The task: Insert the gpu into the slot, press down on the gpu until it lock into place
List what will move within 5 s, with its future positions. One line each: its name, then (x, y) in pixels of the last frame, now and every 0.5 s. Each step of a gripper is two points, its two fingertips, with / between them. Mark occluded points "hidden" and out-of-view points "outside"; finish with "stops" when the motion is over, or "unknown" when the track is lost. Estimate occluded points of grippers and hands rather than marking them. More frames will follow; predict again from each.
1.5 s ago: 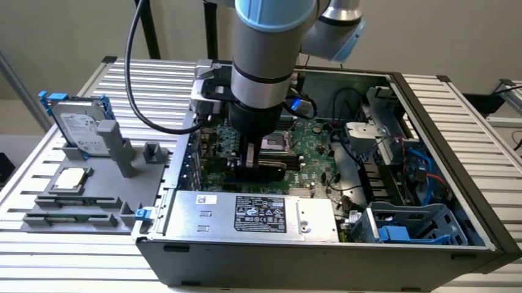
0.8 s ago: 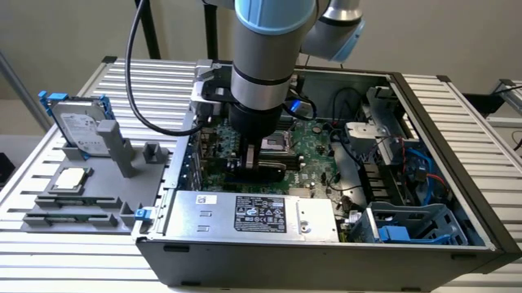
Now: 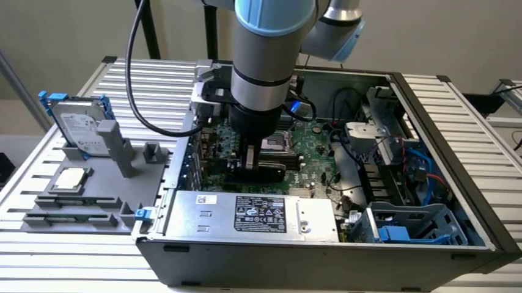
gripper: (246, 164)/(245, 171) (246, 162)/(245, 173) (246, 157)/(245, 171) (246, 149)/(245, 163) (246, 149)/(246, 157) (246, 151)/(246, 151) (245, 151)/(245, 151) (244, 153)/(244, 153) (244, 155)/(244, 155) stops

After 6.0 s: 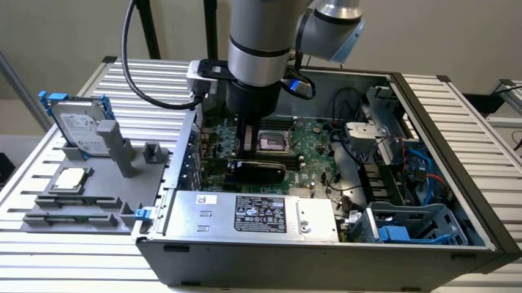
gripper: (243, 154)/(243, 154) (242, 151)/(242, 151) (237, 150)/(237, 151) (229, 150)/(229, 151) (222, 151)/(222, 152) (217, 153)/(217, 154) (215, 152)/(215, 153) (213, 152)/(213, 152) (209, 151)/(209, 151) stops

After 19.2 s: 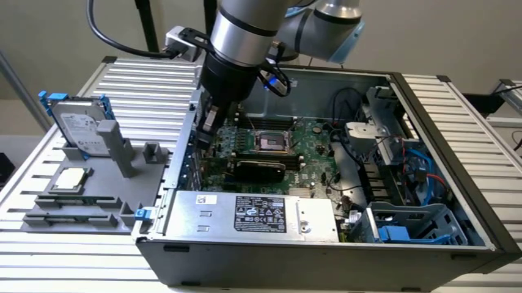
gripper: (204, 145)/(204, 146) (202, 145)/(202, 145) (203, 146)/(202, 146) (203, 146)/(203, 146) (203, 145)/(203, 145) (205, 144)/(205, 144) (212, 145)/(212, 146) (224, 147)/(224, 147) (235, 149)/(235, 149) (243, 149)/(243, 149) (247, 147)/(247, 147)

